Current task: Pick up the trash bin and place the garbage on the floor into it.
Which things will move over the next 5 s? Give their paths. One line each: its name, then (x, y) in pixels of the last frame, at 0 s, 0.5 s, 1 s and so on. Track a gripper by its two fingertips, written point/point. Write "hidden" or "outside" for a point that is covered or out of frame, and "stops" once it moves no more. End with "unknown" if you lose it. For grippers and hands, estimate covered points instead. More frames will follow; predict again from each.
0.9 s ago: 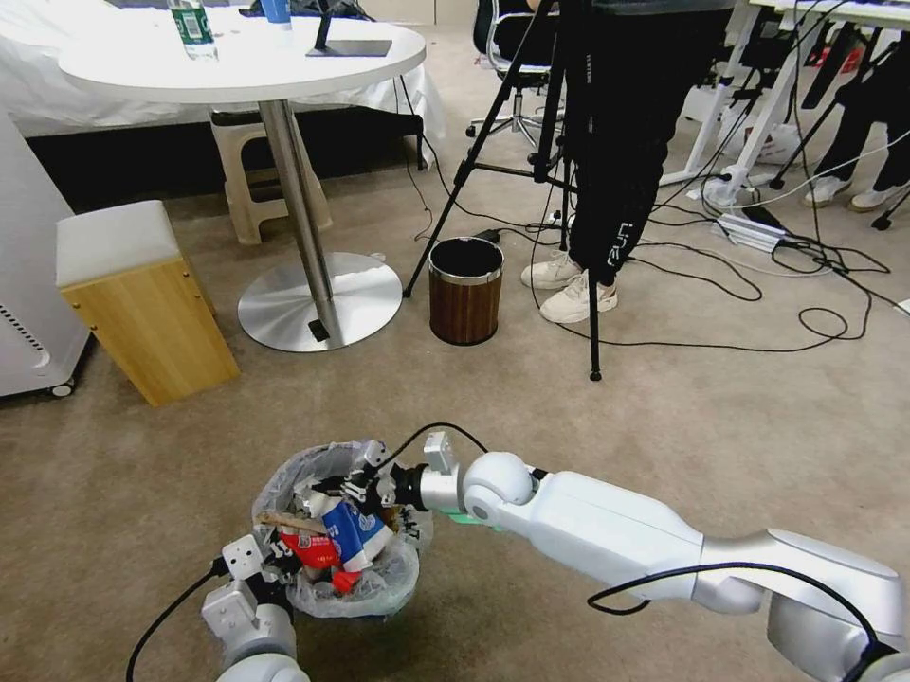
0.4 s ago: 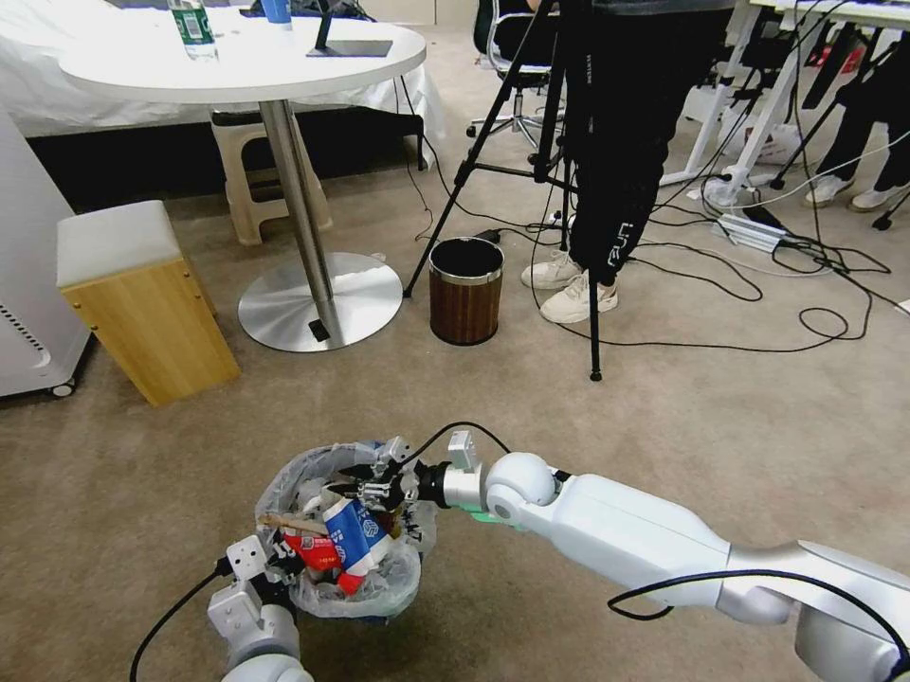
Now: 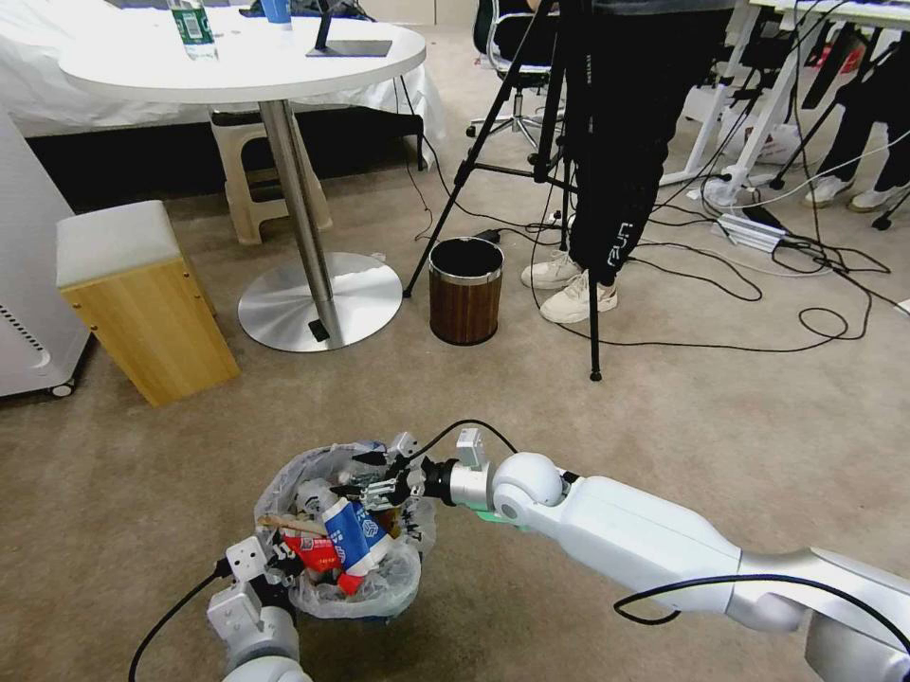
blue trash bin with plastic liner: (346, 533) (343, 519) (341, 493) (336, 487) (330, 481) (326, 476) stops
blue and white carton: (357, 536) (353, 516) (346, 480) (338, 472) (330, 464) (325, 456) (332, 449) (329, 452) stops
robot's left gripper: (275, 534)/(276, 534) (274, 516)/(275, 516) (274, 491)/(275, 490) (264, 486)/(265, 486) (259, 493)/(267, 488) (245, 490)/(282, 468) (236, 464)/(283, 436) (218, 420)/(275, 396) (197, 430)/(263, 410) (187, 447)/(265, 432) (216, 433)/(286, 423)
robot's right gripper: (360, 454)/(336, 489) (403, 374)/(369, 408) (458, 325)/(422, 358) (489, 307)/(452, 339) (482, 307)/(446, 339) (474, 310)/(438, 343) (474, 308)/(438, 341) (568, 237)/(516, 246) (790, 189)/(720, 182) (878, 264)/(790, 256) (827, 347)/(750, 331)

